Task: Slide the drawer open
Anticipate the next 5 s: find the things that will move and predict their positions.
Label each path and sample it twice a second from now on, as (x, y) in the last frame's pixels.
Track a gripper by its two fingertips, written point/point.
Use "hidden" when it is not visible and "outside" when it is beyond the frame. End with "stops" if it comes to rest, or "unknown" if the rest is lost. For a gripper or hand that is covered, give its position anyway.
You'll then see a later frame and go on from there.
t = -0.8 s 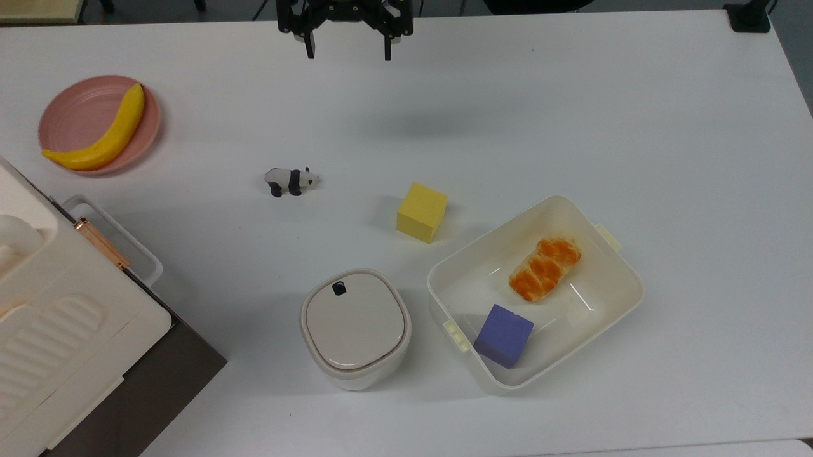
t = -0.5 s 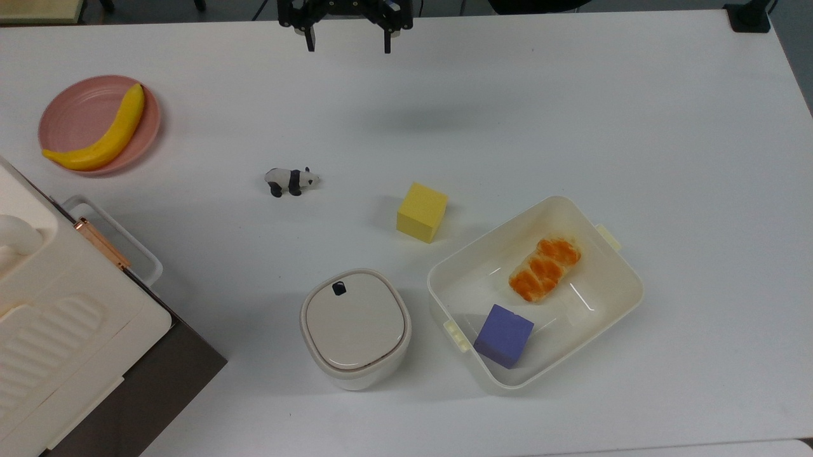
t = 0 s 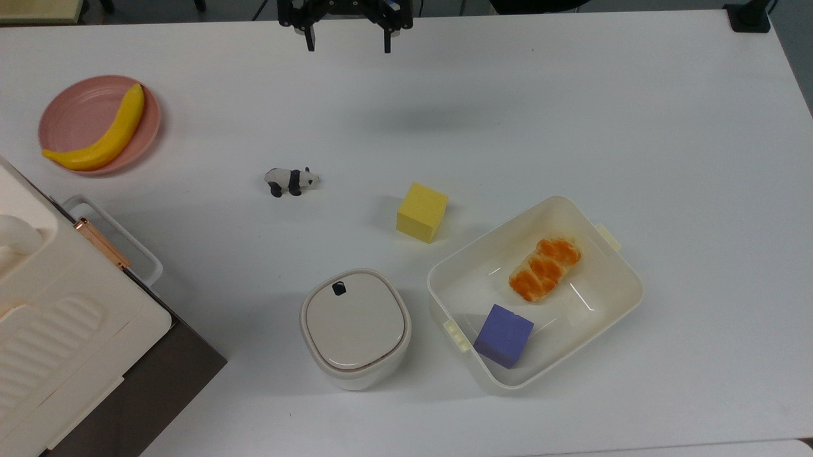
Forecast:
gripper: (314, 46)/(384, 48) (309, 49)/(379, 47) (266, 65)/(332, 47) (195, 139)/(258, 116) (123, 194)/(189, 173) (100, 241)/(157, 223) (98, 242)/(145, 226) (91, 238)/(148, 220) (93, 234)/(149, 215) (101, 232)/(154, 213) (117, 231)/(135, 224)

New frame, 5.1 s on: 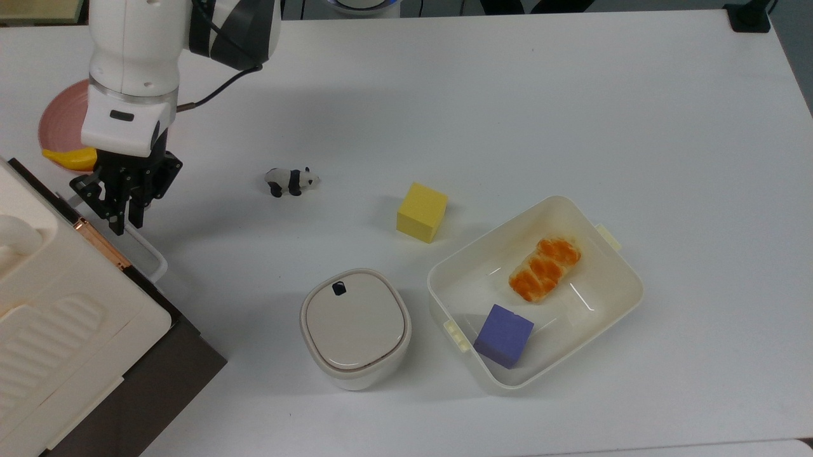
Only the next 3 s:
wooden drawer with white handle: (63, 281) (65, 279) (82, 267) (130, 234) (146, 225) stops
gripper: (118, 231)/(135, 224) (120, 230)/(129, 226) (134, 220)/(143, 216) (199, 183)/(206, 180) (211, 180)/(221, 175) (203, 166)/(243, 147) (241, 125)/(296, 109)

